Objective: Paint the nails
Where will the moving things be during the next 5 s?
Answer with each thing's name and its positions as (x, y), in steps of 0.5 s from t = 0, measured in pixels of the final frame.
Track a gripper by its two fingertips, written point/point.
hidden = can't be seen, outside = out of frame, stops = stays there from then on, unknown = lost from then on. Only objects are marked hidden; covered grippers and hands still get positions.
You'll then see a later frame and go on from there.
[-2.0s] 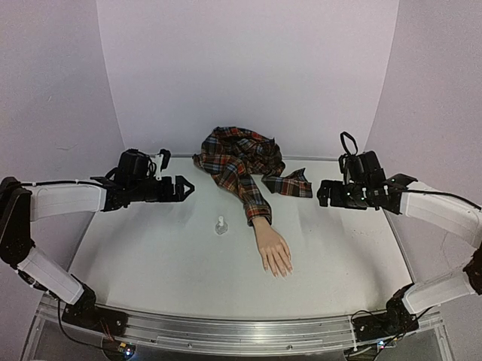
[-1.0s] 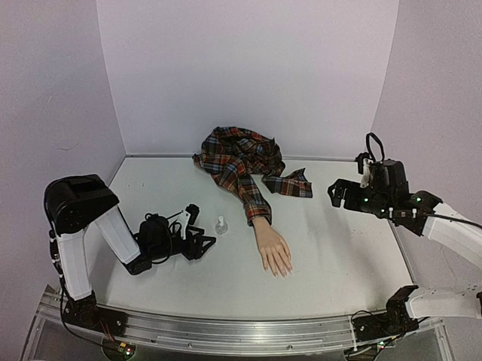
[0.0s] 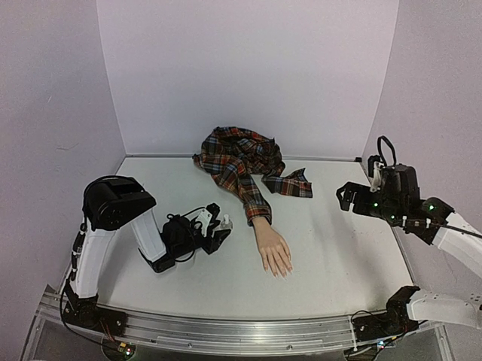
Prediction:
clear nail polish bottle: (227, 225) (228, 225) (248, 208) (248, 227) (249, 227) (249, 224) (249, 213) (249, 211) (248, 214) (246, 223) (241, 195)
white brush cap: (226, 218) (227, 218) (247, 198) (249, 217) (251, 218) (252, 214) (255, 203) (256, 201) (253, 203) (251, 212) (247, 184)
left gripper: (231, 230)/(221, 222) (231, 227)/(224, 222) (250, 210)/(246, 205) (251, 229)/(246, 224) (252, 228)/(248, 224) (252, 226)/(247, 221) (252, 225)/(247, 219) (252, 222)/(247, 216) (251, 221)/(246, 215) (248, 231)/(244, 222) (244, 202)/(240, 197)
right gripper: (337, 194)/(337, 191) (334, 195)/(334, 192) (281, 205)/(284, 198) (249, 209)/(250, 204) (246, 214)/(244, 209) (248, 215)/(246, 210) (252, 206)/(251, 200) (251, 204)/(251, 198) (249, 206)/(248, 200) (245, 217)/(246, 211) (253, 185)/(252, 180)

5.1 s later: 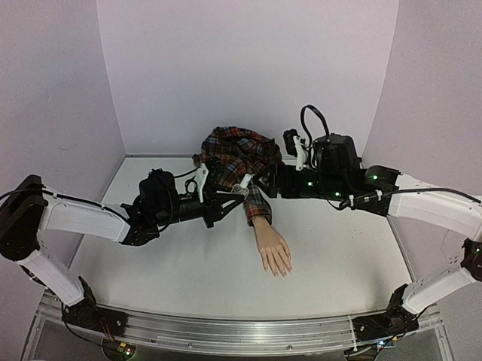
clear nail polish bottle: (240, 191) (237, 189) (237, 192) (237, 200) (237, 207) (232, 190) (228, 189) (229, 197) (231, 201) (232, 190) (231, 193)
white brush cap: (246, 180) (244, 178) (244, 181) (243, 188) (241, 196) (236, 179) (233, 177) (234, 185) (235, 190) (236, 179) (237, 181)
left gripper: (244, 198)/(240, 193) (242, 196)/(237, 192) (242, 197)/(236, 193) (245, 205)/(238, 199) (242, 215)/(235, 204) (240, 197)/(232, 191) (238, 194)/(230, 190) (237, 202)/(229, 196) (237, 209)/(229, 199) (240, 196)/(232, 192) (240, 199)/(231, 194)
right gripper: (254, 181)/(253, 176) (243, 180)/(242, 174) (242, 185)/(240, 178) (238, 193)/(237, 186) (234, 199)/(235, 193) (236, 190)/(234, 184) (230, 182)/(228, 175) (229, 188)/(228, 182) (233, 193)/(233, 187) (240, 183)/(239, 177) (236, 185)/(234, 178)

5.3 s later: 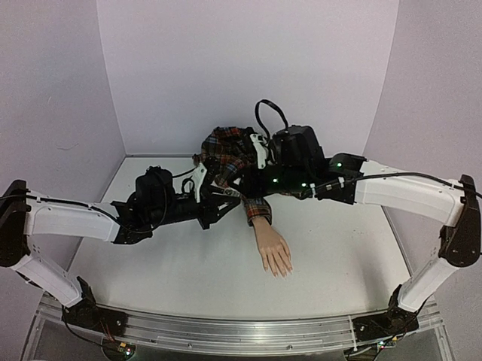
clear nail polish bottle: (231, 194) (229, 191) (226, 187) (224, 183) (225, 187) (226, 190) (227, 192) (224, 183) (225, 186) (227, 194) (227, 181)
white brush cap: (237, 182) (235, 179) (234, 176) (232, 173) (233, 176) (234, 179) (234, 181) (231, 173) (231, 174) (231, 180) (230, 168)
left gripper: (240, 200)/(231, 196) (237, 196)/(228, 191) (234, 193)/(225, 186) (231, 189)/(221, 181) (233, 193)/(222, 184) (234, 197)/(224, 188) (234, 196)/(225, 189) (232, 187)/(223, 181) (231, 190)/(223, 183) (231, 199)/(224, 190) (233, 186)/(225, 179)
right gripper: (233, 186)/(231, 179) (231, 183)/(230, 176) (230, 180)/(230, 173) (229, 177)/(229, 170) (229, 179)/(229, 173) (230, 182)/(230, 176) (230, 185)/(229, 178) (228, 177)/(227, 170) (226, 179)/(225, 171) (224, 184)/(223, 178) (235, 181)/(235, 177)

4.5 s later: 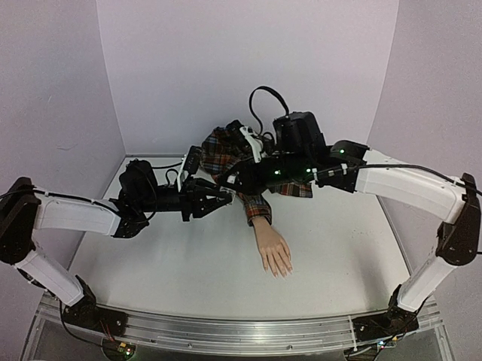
clear nail polish bottle: (227, 194) (227, 181) (226, 181) (224, 181) (222, 195) (222, 192) (224, 187) (224, 190) (225, 202) (225, 192) (224, 183)
white brush cap: (231, 180) (230, 168) (231, 169) (232, 170) (228, 183) (226, 181) (228, 176) (230, 178) (231, 190) (232, 180) (233, 171)
left gripper: (231, 199)/(224, 190) (233, 186)/(225, 179) (234, 185)/(225, 179) (234, 184)/(224, 179) (228, 199)/(221, 191) (227, 197)/(220, 188) (231, 190)/(221, 183) (231, 195)/(221, 187) (229, 208)/(223, 196) (231, 197)/(223, 187) (233, 186)/(223, 179)
right gripper: (224, 184)/(223, 178) (235, 181)/(235, 177) (232, 177)/(230, 170) (229, 174)/(227, 167) (223, 186)/(223, 180) (227, 185)/(228, 180) (228, 171)/(224, 165) (226, 182)/(224, 175) (230, 206)/(232, 196) (229, 191)/(230, 182) (229, 175)/(228, 168)

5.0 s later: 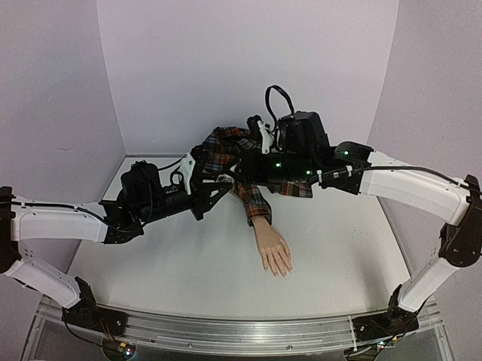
clear nail polish bottle: (224, 182) (228, 203) (225, 201) (221, 194) (221, 194) (221, 194) (222, 195) (218, 196) (204, 178) (194, 164) (192, 163)
white brush cap: (233, 170) (235, 190) (232, 189) (228, 183) (228, 183) (229, 182) (236, 180) (253, 182) (278, 226) (290, 259) (289, 260)
left gripper: (233, 186)/(223, 178) (231, 210)/(225, 197) (229, 207)/(222, 195) (227, 199)/(219, 190) (227, 199)/(219, 190) (227, 199)/(219, 190) (227, 200)/(219, 190) (224, 200)/(216, 191) (211, 183)/(202, 175) (202, 169)/(192, 161) (199, 168)/(190, 161)
right gripper: (229, 174)/(227, 167) (228, 195)/(227, 188) (225, 194)/(225, 187) (223, 189)/(222, 182) (226, 184)/(224, 177) (225, 185)/(224, 178) (232, 183)/(231, 177) (249, 184)/(248, 178) (275, 227)/(273, 221) (287, 260)/(285, 255) (288, 262)/(285, 257)

